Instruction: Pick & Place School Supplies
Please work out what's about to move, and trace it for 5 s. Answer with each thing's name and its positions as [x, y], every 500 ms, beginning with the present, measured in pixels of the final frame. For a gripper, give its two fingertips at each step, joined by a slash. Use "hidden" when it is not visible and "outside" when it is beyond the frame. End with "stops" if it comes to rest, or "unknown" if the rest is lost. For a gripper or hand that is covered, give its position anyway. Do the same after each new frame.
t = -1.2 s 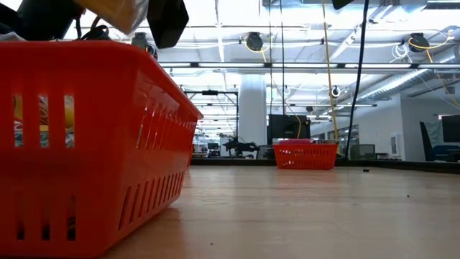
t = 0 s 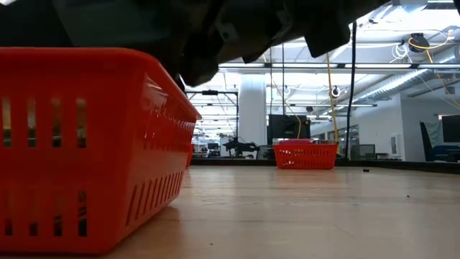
robot's left gripper: [151, 109]/[150, 110] [145, 83]/[143, 80] [121, 43]/[115, 32] [100, 50]/[86, 39] [63, 11]/outside outside outside [68, 34]/[30, 17] [106, 60]/[87, 50] [111, 71]/[94, 61] [116, 81]/[105, 73]
robot's right gripper: outside/[26, 58] outside outside [409, 49]/[382, 65] outside/[427, 53] [444, 43]/[421, 52] [396, 56]/[390, 59] [353, 64]/[352, 65] [346, 38]/[345, 39] [362, 61]/[360, 62] [360, 67]/[359, 68]

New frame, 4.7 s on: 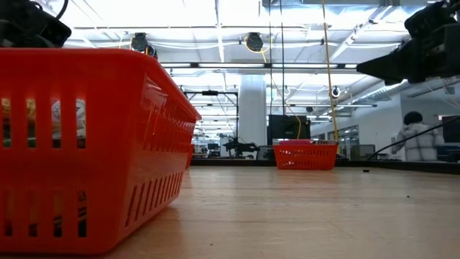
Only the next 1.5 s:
robot's left gripper: [111, 76]/[96, 67] [117, 80]/[107, 72] [120, 84]/[115, 77] [120, 84]/[115, 77]
robot's right gripper: [361, 66]/[360, 67] [358, 73]/[357, 74] stops

